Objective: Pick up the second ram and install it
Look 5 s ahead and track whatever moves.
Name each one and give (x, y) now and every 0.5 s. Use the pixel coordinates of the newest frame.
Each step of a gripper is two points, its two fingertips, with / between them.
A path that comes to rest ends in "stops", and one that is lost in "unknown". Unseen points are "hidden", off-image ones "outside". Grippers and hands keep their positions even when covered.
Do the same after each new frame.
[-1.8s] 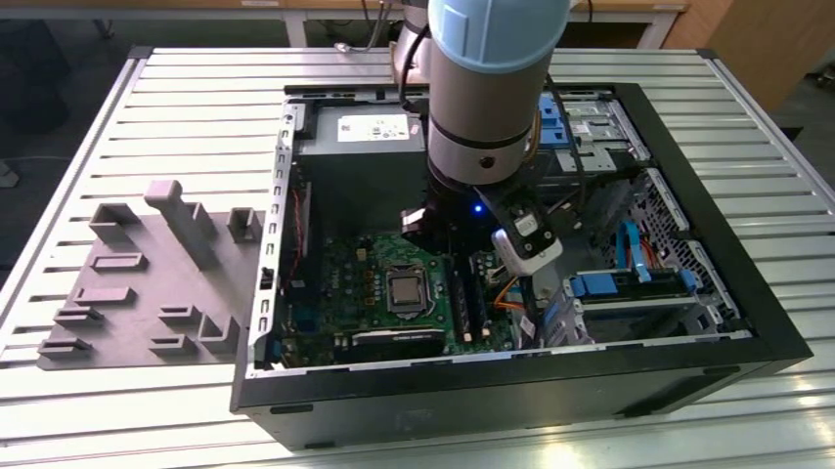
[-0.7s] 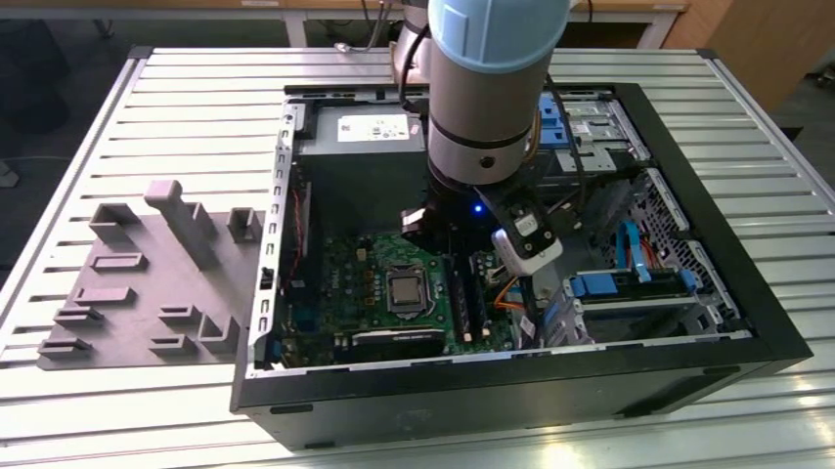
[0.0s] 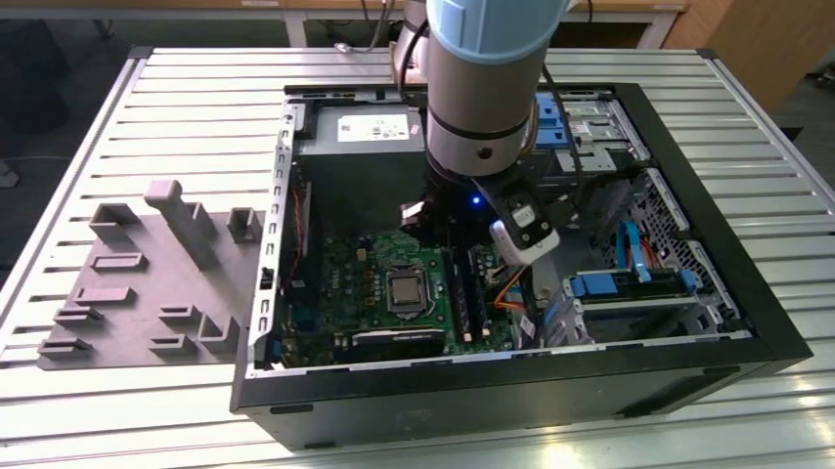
gripper: (458, 260)/(457, 260) (456, 252)/(456, 252) (455, 246)/(455, 247) stops

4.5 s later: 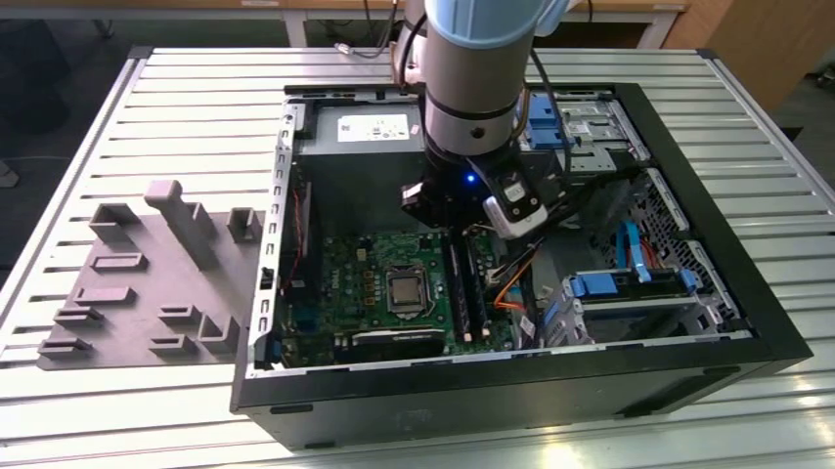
gripper: (455, 242)/(454, 242) (455, 242)/(454, 242) (454, 243)/(454, 243) (455, 240)/(455, 240) (456, 234)/(456, 234) (456, 234)/(456, 234) (458, 244)/(458, 245) (460, 257)/(460, 257) (463, 270)/(462, 270) (465, 284)/(465, 284) (467, 296)/(467, 296)

